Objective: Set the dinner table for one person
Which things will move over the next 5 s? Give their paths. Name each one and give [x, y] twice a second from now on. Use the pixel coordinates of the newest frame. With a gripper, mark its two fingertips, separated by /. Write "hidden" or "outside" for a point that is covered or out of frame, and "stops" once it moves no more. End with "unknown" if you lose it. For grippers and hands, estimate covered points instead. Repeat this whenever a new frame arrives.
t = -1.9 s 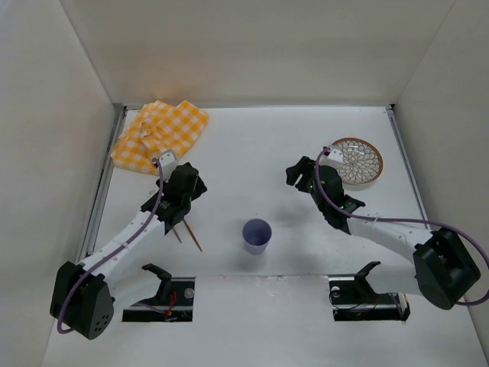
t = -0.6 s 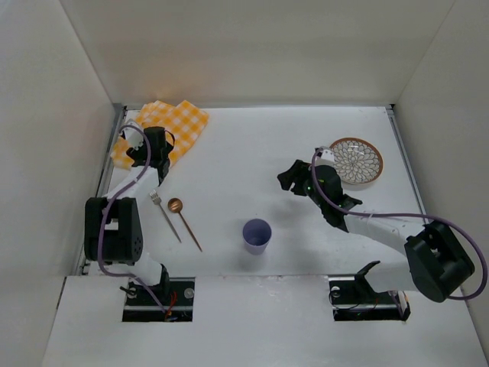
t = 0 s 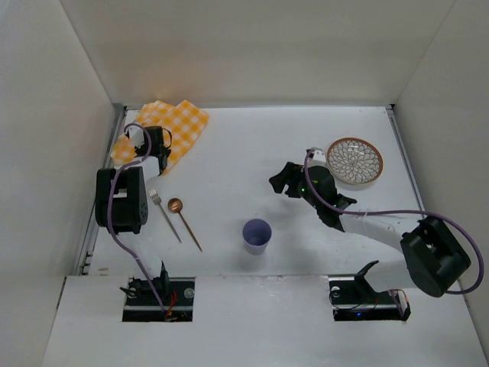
yellow checkered cloth: [159, 137] [182, 136] [215, 148] [231, 153] [231, 154] [231, 154] [231, 154] [232, 154] [246, 153] [254, 154] [255, 154]
robot's left gripper: [157, 156]/[161, 152] [199, 154]/[201, 151] [239, 164]/[242, 163] [243, 158]/[256, 154] [195, 187]/[207, 180] [194, 193]/[205, 184] [197, 199]/[208, 191] [202, 193]/[213, 185] [207, 187]/[210, 185] [187, 174]/[189, 172] [194, 191]/[205, 182]
robot's right gripper: [270, 179]/[286, 181] [272, 177]/[287, 179] [277, 173]/[292, 176] [278, 172]/[295, 175] [248, 151]/[263, 151] [221, 154]/[238, 151] [221, 150]/[227, 149] [243, 139]/[244, 139] [295, 143]/[296, 144] [314, 168]/[315, 168] [313, 174]/[327, 184]

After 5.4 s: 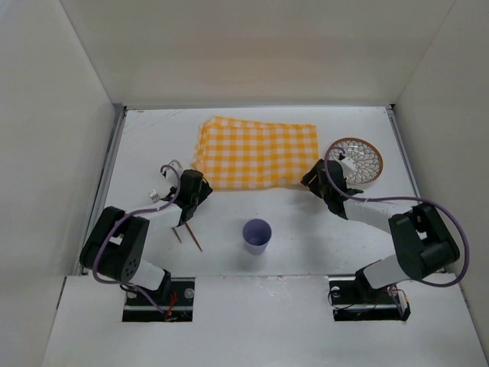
yellow checkered cloth: [256, 154] [256, 155] [256, 155] [255, 156] [252, 159] [249, 161] stops
robot's left gripper: [198, 194]/[207, 186] [196, 193]/[198, 191] [197, 197]/[207, 187] [201, 184]/[203, 182] [193, 189]/[195, 187] [190, 191]/[192, 189] [185, 192]/[190, 187] [202, 191]/[207, 186] [199, 193]/[204, 188] [215, 184]/[218, 183] [209, 187]/[217, 185]
robot's right gripper: [305, 177]/[317, 186] [306, 182]/[308, 183] [303, 178]/[314, 187] [301, 180]/[313, 189] [301, 178]/[314, 188] [306, 185]/[309, 188] [312, 176]/[318, 182] [306, 181]/[306, 181] [306, 187]/[308, 189] [344, 163]/[352, 174] [366, 180]/[373, 194]

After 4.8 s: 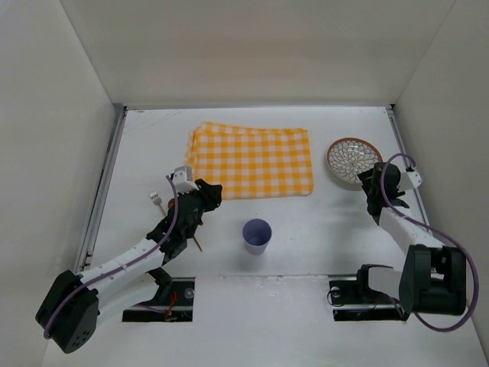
patterned plate with brown rim: [355, 161] [354, 160] [355, 161] [313, 154] [256, 149] [243, 158] stops
purple cup: [257, 236] [257, 236] [257, 236] [257, 236] [257, 236] [257, 236] [257, 236] [257, 236] [261, 220] [274, 169] [286, 133]
robot's left gripper: [212, 186]/[220, 184] [206, 186]/[215, 183] [202, 189]/[211, 185] [202, 188]/[211, 184] [194, 188]/[203, 183] [194, 187]/[202, 182] [194, 188]/[203, 183] [198, 191]/[207, 186] [200, 189]/[209, 185] [203, 187]/[212, 183] [204, 189]/[214, 185]
robot's right gripper: [366, 174]/[374, 189] [363, 178]/[368, 189] [367, 176]/[367, 176] [344, 161]/[344, 161] [266, 157]/[266, 157] [263, 164]/[264, 164] [269, 160]/[282, 167] [259, 202]/[274, 197] [263, 227]/[270, 222] [274, 186]/[274, 186] [303, 125]/[303, 125]

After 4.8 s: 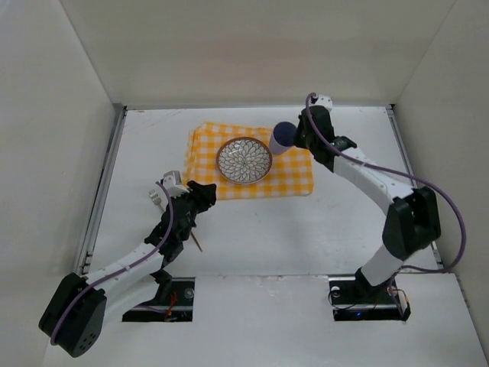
purple cup: [283, 138] [287, 132] stops
copper spoon: [185, 222] [185, 222] [185, 222] [185, 222] [185, 222] [185, 222] [185, 222] [183, 221] [215, 193] [268, 174] [282, 170]
robot's left gripper: [204, 188]/[214, 184] [204, 190]/[215, 186] [203, 190]/[214, 186] [198, 191]/[211, 185] [191, 192]/[202, 187] [181, 214]/[191, 210] [181, 221]/[188, 218] [183, 224]/[186, 222] [200, 193]/[203, 192] [274, 171]/[277, 171] [281, 165]/[284, 164]
robot's right gripper: [296, 136]/[297, 136] [303, 123]/[303, 123] [301, 126]/[306, 128] [302, 126]/[313, 129] [303, 158]/[303, 158] [291, 185]/[293, 185] [289, 184]/[291, 185] [289, 183]/[293, 184] [295, 180]/[306, 183] [308, 177]/[318, 182] [308, 177]/[319, 182]

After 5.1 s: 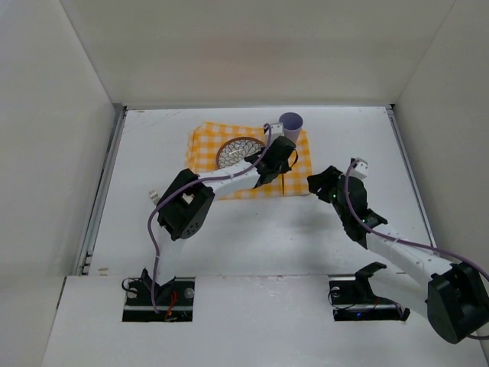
silver fork: [166, 216] [166, 216] [166, 216] [166, 216] [166, 216] [166, 216] [166, 215] [167, 212] [184, 193] [201, 174] [208, 166]
robot's left gripper: [282, 164]/[285, 164] [278, 168]/[281, 167] [279, 167]/[282, 167] [271, 174]/[280, 173] [178, 194]/[189, 188] [164, 217]/[170, 212] [164, 219]/[169, 214] [166, 213]/[169, 210] [200, 166]/[204, 166] [204, 165]/[208, 165] [207, 166]/[210, 167]
robot's right gripper: [309, 177]/[319, 182] [307, 179]/[318, 184] [307, 178]/[318, 184] [310, 179]/[316, 182] [301, 185]/[307, 187] [298, 184]/[305, 187] stops

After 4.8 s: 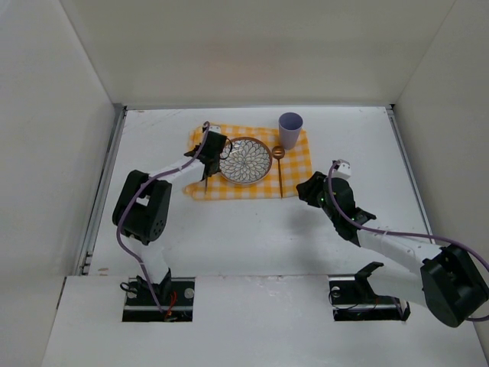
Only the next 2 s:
robot's left gripper: [206, 167]/[209, 167] [207, 167]/[210, 167] [204, 168]/[211, 168] [180, 184]/[191, 179] [157, 218]/[168, 207]
robot's right gripper: [297, 185]/[306, 188] [297, 185]/[306, 188] [296, 185]/[307, 188] [301, 184]/[304, 185] [306, 179]/[317, 185]

